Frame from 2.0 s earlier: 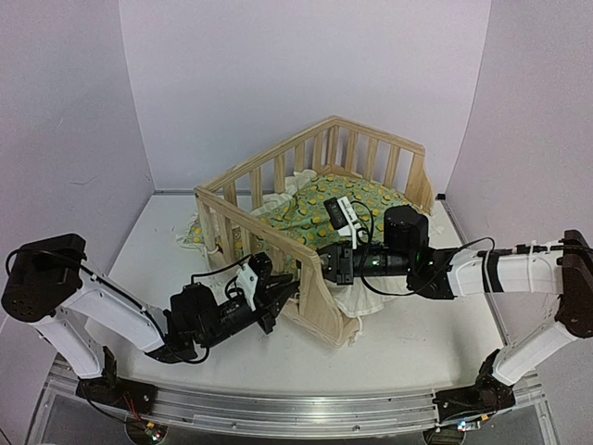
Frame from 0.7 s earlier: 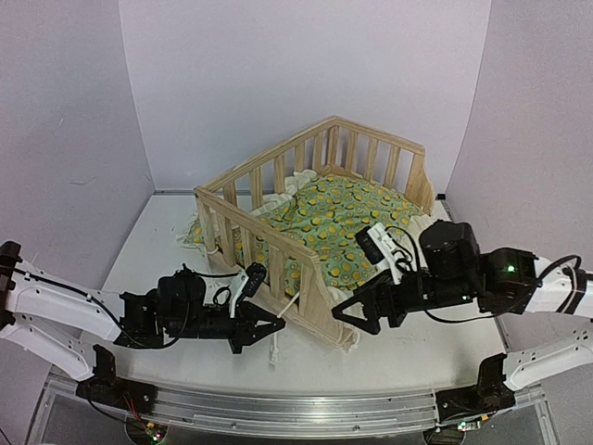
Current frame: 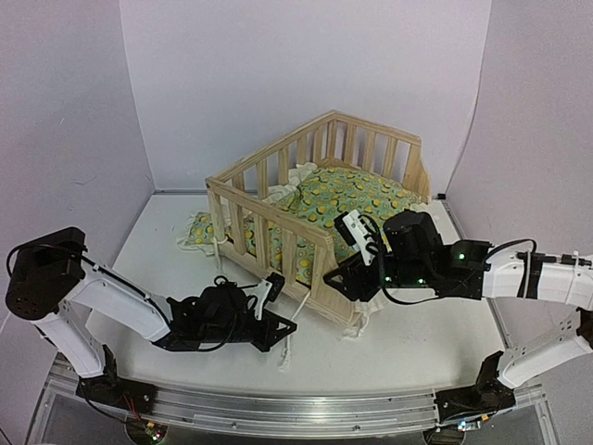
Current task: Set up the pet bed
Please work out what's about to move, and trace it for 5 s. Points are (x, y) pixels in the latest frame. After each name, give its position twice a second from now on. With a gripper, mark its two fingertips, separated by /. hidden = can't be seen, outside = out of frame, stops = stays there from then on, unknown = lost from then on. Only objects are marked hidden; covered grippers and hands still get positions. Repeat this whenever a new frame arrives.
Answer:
robot's left gripper: (293, 327)/(294, 327) (298, 314)/(299, 314) (299, 314)/(300, 315) (300, 315)/(301, 316) (300, 316)/(302, 317) (302, 318)/(305, 319) (284, 319)/(301, 343) (328, 320)/(337, 346) (330, 327)/(330, 328) (311, 316)/(312, 318) (304, 311)/(305, 312)
robot's right gripper: (326, 277)/(341, 266) (370, 319)/(397, 314) (358, 334)/(379, 326) (363, 321)/(364, 321) (339, 352)/(340, 352) (334, 320)/(334, 320) (339, 308)/(339, 308) (338, 312)/(338, 312) (334, 311)/(336, 311) (317, 366)/(337, 340) (286, 355)/(316, 340)

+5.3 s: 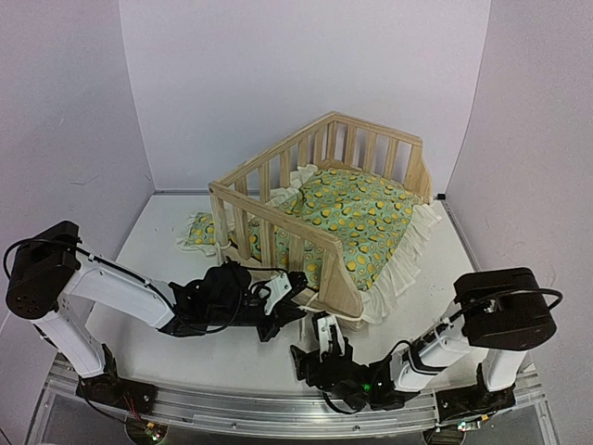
robot's left gripper: (303, 311)/(304, 313) (303, 313)/(304, 314) (305, 317)/(305, 318) (305, 308)/(305, 310) (305, 308)/(306, 309) (307, 315)/(308, 316) (307, 323)/(312, 329) (299, 312)/(310, 340) (324, 301)/(332, 327) (331, 306)/(333, 312) (331, 315)/(331, 317)
robot's right gripper: (292, 348)/(320, 339) (306, 343)/(307, 343) (310, 343)/(319, 338) (291, 347)/(312, 339) (299, 338)/(303, 337) (316, 336)/(316, 336) (342, 320)/(342, 320) (342, 317)/(342, 317) (340, 318)/(340, 318) (340, 318)/(340, 318) (338, 295)/(338, 295)

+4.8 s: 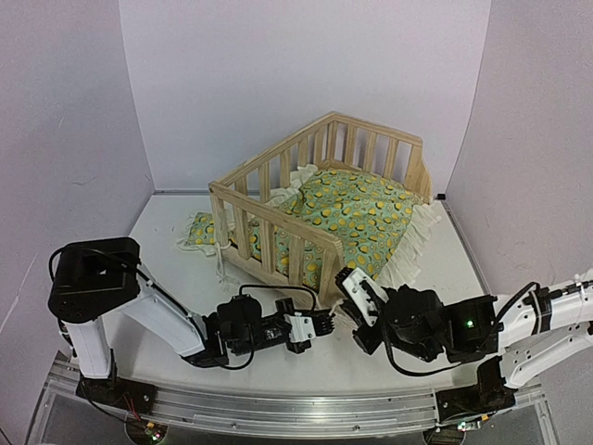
robot's left gripper: (332, 313)/(333, 314) (327, 318)/(327, 319) (326, 317)/(327, 318) (329, 312)/(329, 313) (328, 314)/(328, 315) (329, 311)/(329, 312) (330, 313)/(330, 314) (329, 315)/(329, 316) (328, 314)/(328, 317) (324, 293)/(322, 337) (334, 310)/(333, 319)
robot's right gripper: (343, 305)/(343, 305) (335, 302)/(335, 302) (333, 318)/(341, 312) (338, 325)/(356, 303) (334, 328)/(346, 289) (331, 343)/(339, 304) (328, 331)/(337, 300) (325, 326)/(332, 310) (332, 318)/(332, 317) stops

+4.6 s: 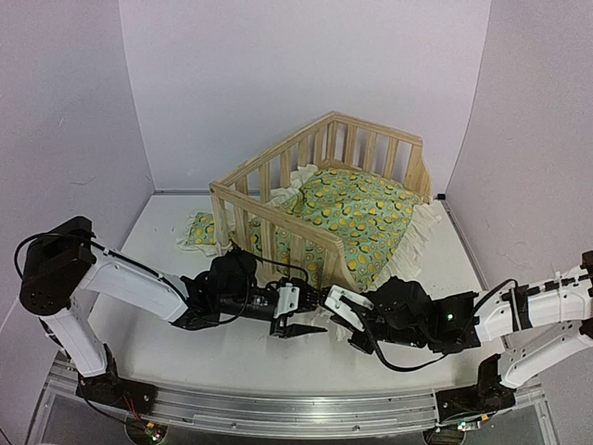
robot's left gripper: (328, 299)/(326, 329) (335, 312)/(335, 315) (333, 313)/(332, 320) (334, 313)/(333, 314) (334, 317)/(333, 318) (333, 317)/(333, 318) (332, 317)/(332, 318) (332, 318)/(332, 319) (332, 318)/(332, 319) (332, 315)/(332, 319) (306, 297)/(310, 334)
robot's right gripper: (333, 317)/(334, 316) (334, 318)/(335, 317) (337, 319)/(337, 318) (333, 335)/(344, 318) (325, 347)/(347, 331) (330, 348)/(355, 341) (333, 338)/(354, 337) (336, 332)/(352, 331) (333, 332)/(345, 331) (321, 327)/(321, 327) (327, 330)/(327, 330)

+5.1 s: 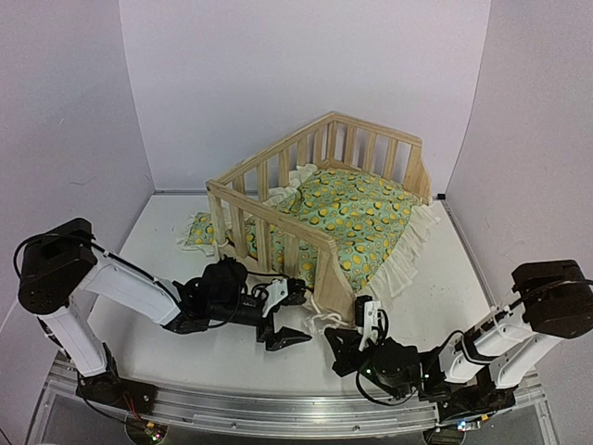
robot's left gripper: (304, 301)/(310, 336) (301, 307)/(313, 325) (317, 318)/(318, 320) (296, 306)/(297, 307) (290, 302)/(291, 303) (238, 293)/(264, 309) (225, 268)/(250, 280) (207, 236)/(227, 232) (209, 219)/(228, 199) (216, 218)/(234, 196) (220, 203)/(242, 184)
robot's right gripper: (327, 331)/(327, 331) (327, 333)/(327, 333) (327, 335)/(327, 335) (350, 355)/(350, 355) (382, 332)/(382, 332) (393, 304)/(434, 296) (435, 189)/(466, 196) (429, 115)/(449, 116) (417, 136)/(429, 135) (411, 145)/(420, 144) (419, 151)/(422, 149)

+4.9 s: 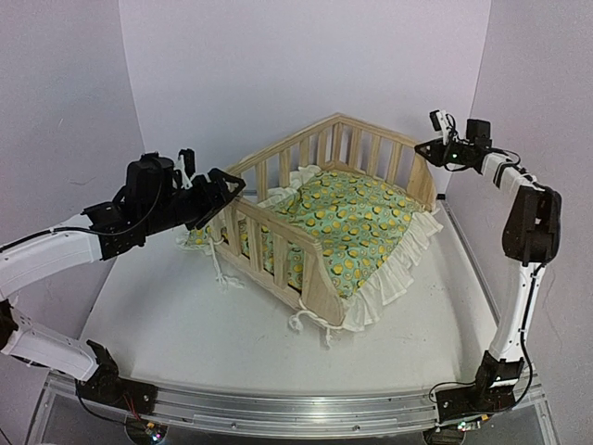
wooden pet bed frame: (317, 218) (327, 226) (312, 223) (291, 218) (270, 213) (265, 211) stops
lemon-print ruffled mattress with ties: (331, 235) (335, 246) (313, 243) (284, 237) (254, 231) (247, 229) stops
robot's left gripper: (223, 204)/(244, 185) (187, 195)/(212, 178) (175, 205)/(197, 190) (173, 201)/(191, 186) (275, 244)/(291, 253) (327, 281)/(330, 296) (320, 275)/(320, 291) (306, 312)/(305, 340) (299, 318)/(302, 343) (287, 325)/(298, 339) (300, 315)/(307, 321)
robot's right gripper: (416, 148)/(420, 147) (441, 169)/(446, 168) (454, 191)/(461, 192) (394, 205)/(402, 207) (347, 220)/(372, 218) (397, 236)/(425, 225) (404, 244)/(431, 232) (384, 264)/(412, 249) (386, 263)/(414, 249) (387, 265)/(413, 251) (394, 262)/(418, 250)

